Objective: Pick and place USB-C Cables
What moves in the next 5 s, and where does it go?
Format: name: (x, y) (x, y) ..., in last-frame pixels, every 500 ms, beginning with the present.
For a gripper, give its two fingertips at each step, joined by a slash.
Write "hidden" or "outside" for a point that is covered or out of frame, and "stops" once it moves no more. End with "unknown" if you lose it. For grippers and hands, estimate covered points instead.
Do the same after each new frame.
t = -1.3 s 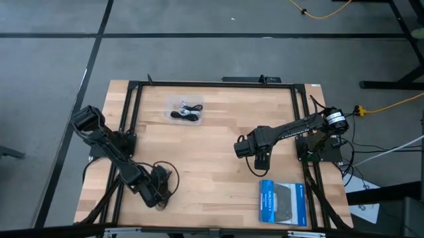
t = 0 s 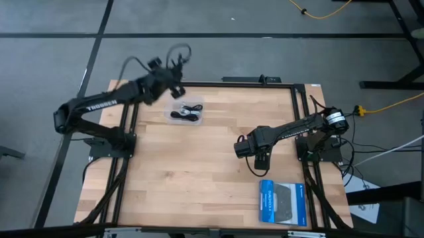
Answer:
coiled black USB-C cable: (176, 91) (159, 85) (171, 98) (179, 103) (182, 104) hidden (184, 103) stops
robot's left gripper: (176, 69)/(176, 69) (152, 71)/(152, 71) (175, 91)/(175, 91) (185, 98)/(184, 99) (187, 98)/(185, 101) (173, 117)/(174, 121) (182, 144)/(182, 148) (184, 133)/(184, 136) (156, 122)/(155, 126) (158, 125)/(157, 128) (165, 135)/(164, 138)
robot's right gripper: (263, 155)/(264, 145) (264, 156)/(264, 145) (264, 157)/(265, 147) (264, 158)/(265, 148) (264, 158)/(265, 148) (264, 158)/(265, 148) (236, 163)/(237, 152) (234, 155)/(233, 143) (264, 138)/(264, 126) (271, 143)/(270, 133) (270, 159)/(266, 147)

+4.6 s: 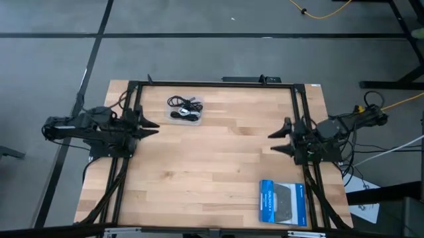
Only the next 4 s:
robot's left gripper: (160, 127)/(159, 130) (166, 136)/(165, 139) (168, 137)/(167, 141) (168, 137)/(167, 141) (169, 138)/(168, 142) (169, 141)/(169, 144) stops
robot's right gripper: (271, 147)/(268, 137) (270, 159)/(265, 148) (266, 157)/(263, 146) (267, 154)/(264, 143) (267, 145)/(266, 134) stops

